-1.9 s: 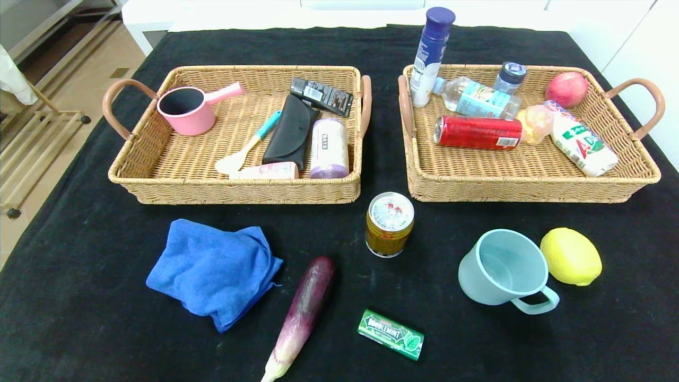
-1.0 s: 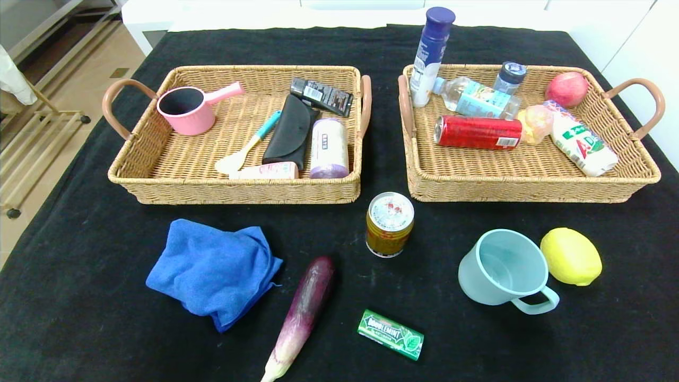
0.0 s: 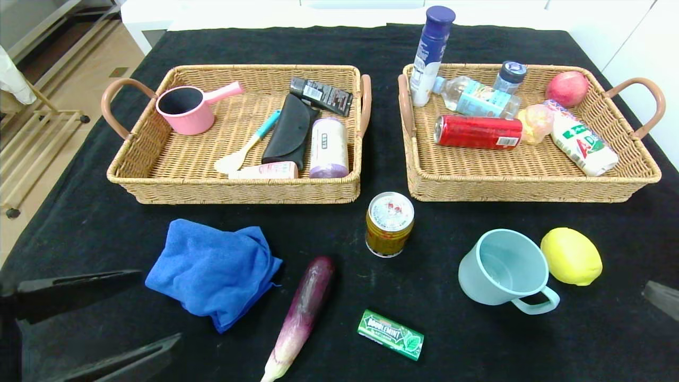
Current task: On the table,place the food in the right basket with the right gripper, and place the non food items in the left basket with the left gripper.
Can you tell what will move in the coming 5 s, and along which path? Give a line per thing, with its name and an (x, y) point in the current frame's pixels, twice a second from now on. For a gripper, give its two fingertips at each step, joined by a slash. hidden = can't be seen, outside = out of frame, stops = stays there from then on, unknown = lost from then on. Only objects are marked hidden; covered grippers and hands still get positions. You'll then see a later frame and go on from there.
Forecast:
left gripper: (142, 275)/(181, 337) (162, 256)/(205, 311) (179, 239)/(225, 290) (179, 245)/(226, 298) (179, 250)/(227, 306) (178, 253)/(226, 309) (176, 253)/(223, 310) (172, 251)/(219, 308) (169, 250)/(217, 308) stops
right gripper: (645, 288)/(678, 251) (623, 286)/(665, 249) (603, 284)/(652, 247) (594, 274)/(650, 245) (584, 264)/(648, 243) (564, 250)/(620, 232) (546, 242)/(593, 225) (538, 246)/(582, 229) (538, 249)/(581, 232) (540, 252)/(582, 235) (542, 255)/(582, 238)

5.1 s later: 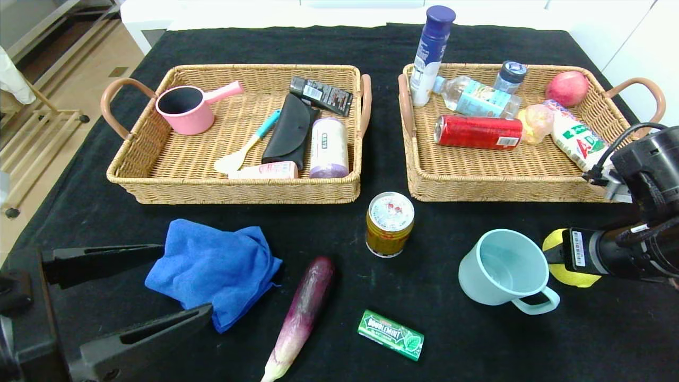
yellow lemon: (572, 258) (589, 251) (606, 245) (613, 194) (588, 146) (571, 142) (558, 160) (571, 158) (571, 157) hidden hidden
left gripper: (164, 249)/(212, 308) (164, 249)/(212, 308) (163, 248)/(211, 308) (162, 248)/(210, 308) (162, 248)/(210, 309) (162, 248)/(210, 310) (162, 248)/(209, 310) (161, 248)/(209, 310) (160, 248)/(209, 309) (154, 245)/(205, 304) (144, 240)/(196, 300)
right gripper: (542, 256)/(582, 239) (555, 250)/(596, 232) (568, 245)/(610, 226) (574, 194)/(614, 180) (554, 147)/(593, 135) (547, 136)/(588, 121) (539, 138)/(584, 121) (524, 142)/(570, 124) (485, 156)/(536, 135) (413, 203)/(470, 179) (375, 216)/(432, 191)

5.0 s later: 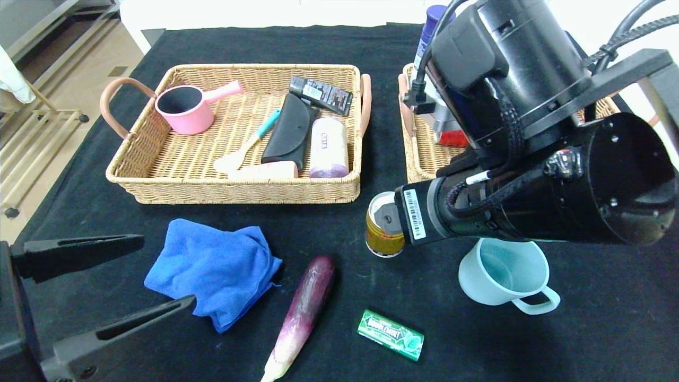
gold drink can: (389, 225) (389, 225) (389, 225) (389, 225) (390, 225) (390, 225) (390, 225) (394, 219) (401, 189) (450, 139) (461, 135)
right gripper: (375, 216)/(432, 191) (354, 212)/(412, 189) (344, 220)/(403, 198) (346, 228)/(405, 206) (351, 233)/(407, 211) (359, 233)/(408, 213) (366, 233)/(408, 214) (368, 226)/(412, 208) (371, 195)/(424, 178) (418, 145)/(470, 128) (432, 140)/(481, 124)

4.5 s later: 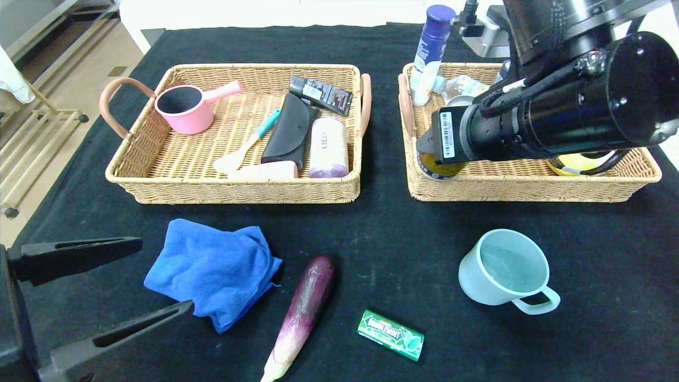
gold drink can: (449, 139) (460, 136) (472, 132) (465, 139) (461, 144) stops
right gripper: (417, 145)/(469, 128) (431, 140)/(480, 124) (446, 134)/(491, 120) (443, 136)/(492, 121) (446, 134)/(495, 116) (463, 152)/(512, 132) (489, 197)/(540, 175) (514, 243)/(568, 218) (515, 266)/(568, 241) (497, 264)/(547, 240) (493, 261)/(540, 238)

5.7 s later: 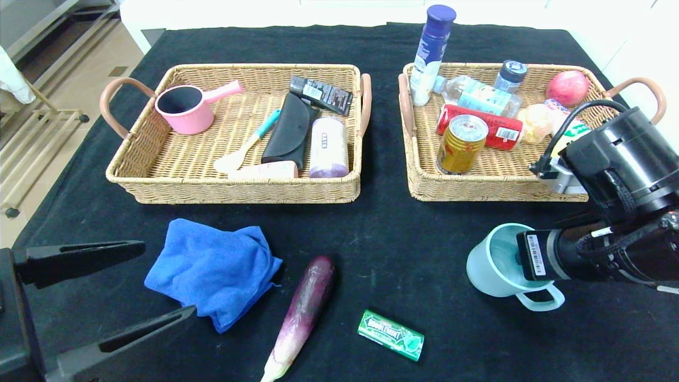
light blue mug: (512, 263) (512, 263) (499, 250) (485, 236) (456, 227) (414, 224) (371, 221) stops
right gripper: (518, 258)/(527, 253) (518, 258)/(527, 253) (504, 244)/(514, 239) (489, 230)/(500, 224) (459, 221)/(470, 216) (416, 218)/(427, 213) (373, 215)/(383, 210) (367, 217)/(392, 206) (362, 216)/(411, 196) (377, 217)/(433, 190) (407, 233)/(472, 202)

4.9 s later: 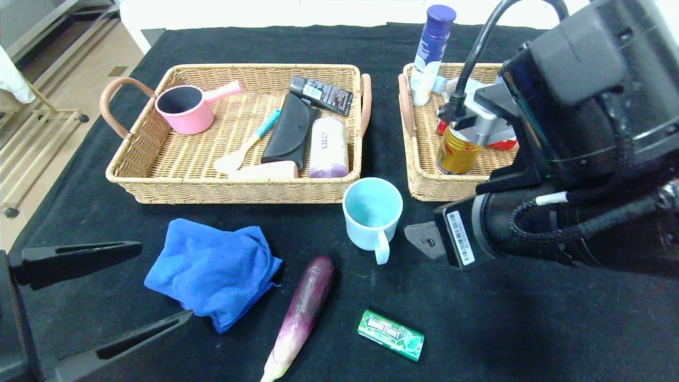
left gripper: (142, 246)/(193, 313) (140, 245)/(192, 311) (142, 246)/(194, 312) (141, 246)/(194, 311) (129, 239)/(183, 304) (118, 233)/(172, 297) (117, 234)/(171, 297) (119, 234)/(173, 298) stops
right gripper: (404, 231)/(468, 201) (426, 247)/(494, 212) (426, 282)/(489, 245) (408, 329)/(465, 287) (389, 342)/(439, 298) (370, 356)/(412, 309) (369, 355)/(406, 310) (367, 357)/(405, 311) (376, 348)/(397, 317) (381, 343)/(397, 318) (383, 341)/(400, 316)

